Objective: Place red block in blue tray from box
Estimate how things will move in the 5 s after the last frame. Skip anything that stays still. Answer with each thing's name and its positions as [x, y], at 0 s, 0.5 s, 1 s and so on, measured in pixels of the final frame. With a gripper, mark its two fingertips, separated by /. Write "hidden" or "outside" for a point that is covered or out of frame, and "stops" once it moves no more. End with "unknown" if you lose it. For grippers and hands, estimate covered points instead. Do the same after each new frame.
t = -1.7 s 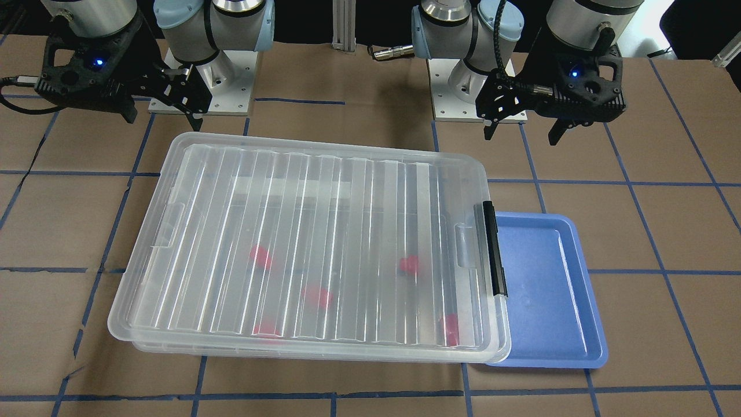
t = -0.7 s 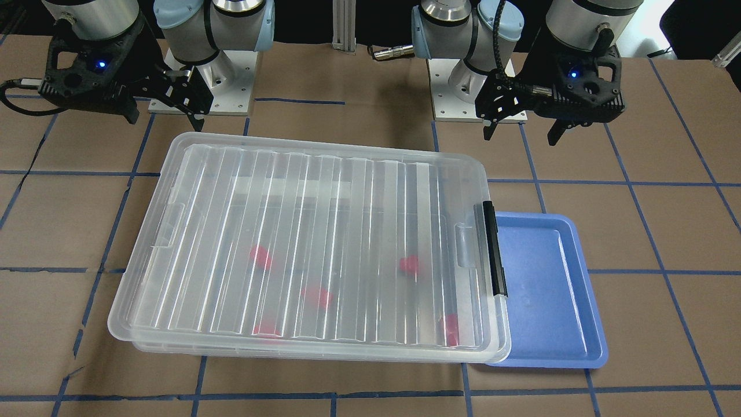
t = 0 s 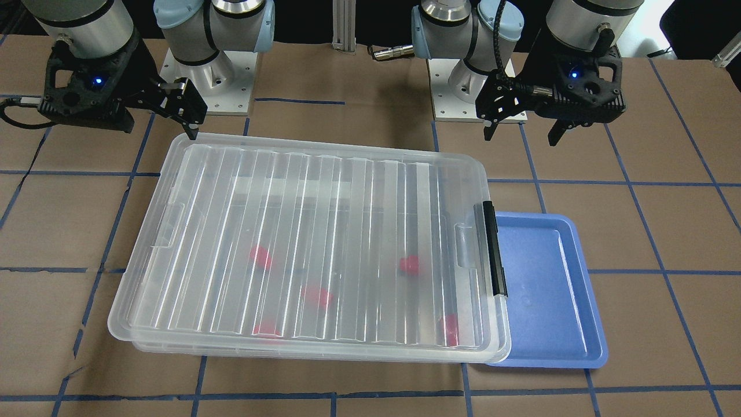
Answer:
clear plastic box lid: [317, 240] [317, 240] [317, 240] [314, 240] [305, 240] [296, 240] [281, 239] [261, 238] [245, 236] [228, 233] [211, 229]
robot's right gripper: [188, 142]/[130, 136] [167, 170]/[113, 165] [171, 191]/[120, 186] [167, 198]/[118, 194] [163, 199]/[114, 196] [147, 201]/[98, 200] [129, 201]/[79, 201] [113, 198]/[61, 199] [93, 197]/[41, 199] [76, 196]/[23, 196] [61, 195]/[6, 195]

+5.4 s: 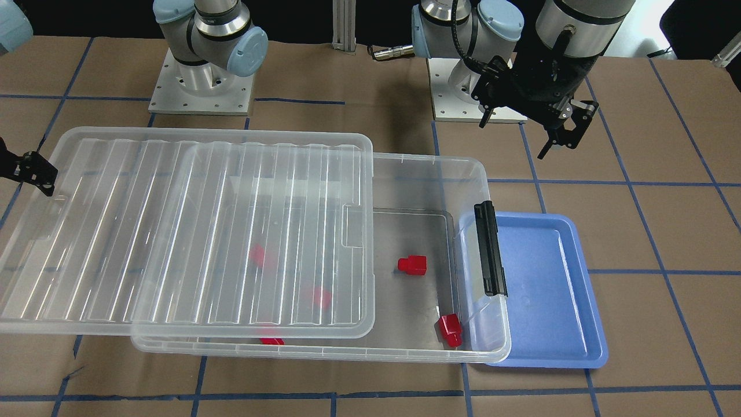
clear plastic box lid: [199, 227] [192, 225] [184, 224] stops
red block: [412, 265] [412, 265] [412, 265] [412, 265] [412, 265] [412, 265] [412, 265] [412, 264] [411, 263] [446, 251] [483, 238]
robot's left gripper: [539, 154]/[486, 126] [523, 175]/[487, 133] [483, 204]/[464, 160] [460, 235]/[448, 194] [434, 257]/[428, 216] [422, 272]/[418, 232] [418, 272]/[414, 235] [416, 274]/[413, 243] [416, 268]/[414, 254] [429, 250]/[426, 235] [470, 229]/[466, 212]
robot's right gripper: [50, 192]/outside [41, 189]/outside [37, 187]/outside [31, 184]/outside [31, 183]/outside [35, 180]/outside [41, 174]/outside [28, 170]/outside [18, 164]/outside [67, 143]/[6, 133] [151, 133]/[92, 123]

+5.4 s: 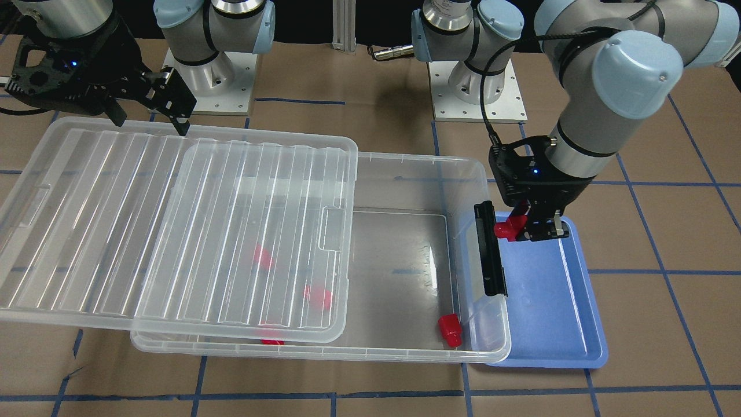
clear plastic box lid: [179, 222] [179, 222] [179, 222] [179, 222] [179, 222] [179, 222] [179, 222] [179, 222] [184, 223] [191, 225] [202, 228]
red block: [511, 228] [523, 248] [531, 262] [531, 266] [530, 271] stops
robot's left gripper: [517, 237]/[511, 220] [544, 256]/[538, 240] [534, 272]/[529, 256] [533, 275]/[528, 260] [535, 278]/[530, 263] [537, 287]/[528, 261] [550, 267]/[531, 226] [549, 230]/[520, 187] [545, 186]/[503, 149] [555, 164]/[496, 143] [546, 141]/[488, 135]
robot's right gripper: [182, 131]/[124, 122] [185, 132]/[127, 124] [152, 141]/[92, 135] [52, 162]/outside outside outside outside [13, 180]/outside [27, 177]/outside [34, 177]/outside [52, 179]/[13, 172]

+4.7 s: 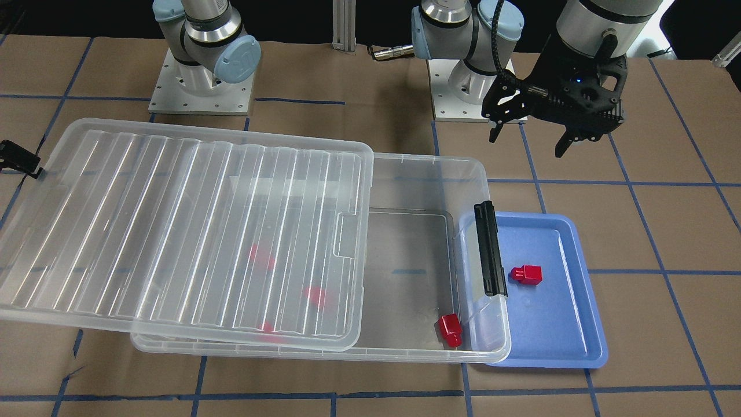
clear plastic box lid: [193, 226] [207, 229] [227, 233] [243, 235] [259, 237] [272, 238] [281, 239] [281, 239] [281, 239] [290, 239] [305, 240]
robot's left gripper: [554, 154]/[494, 140] [542, 138]/[485, 136] [540, 140]/[484, 140] [541, 145]/[485, 144] stops
robot's right gripper: [42, 177]/[1, 171] [57, 179]/[18, 172] [73, 183]/[32, 177] [86, 187]/[44, 183] [99, 189]/[57, 185] [111, 189]/[69, 185] [123, 189]/[80, 184] [138, 190]/[95, 187] [158, 190]/[116, 189] [179, 189]/[137, 190] [194, 188]/[153, 189]

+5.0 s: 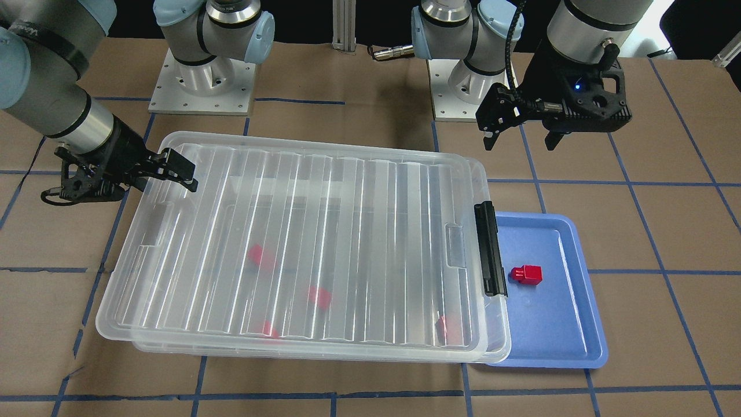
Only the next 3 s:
robot's right gripper: [195, 187]/[154, 189] [205, 187]/[164, 189] [193, 189]/[149, 192] [167, 176]/[115, 178] [197, 149]/[139, 148] [201, 145]/[139, 139] [192, 142]/[130, 135]

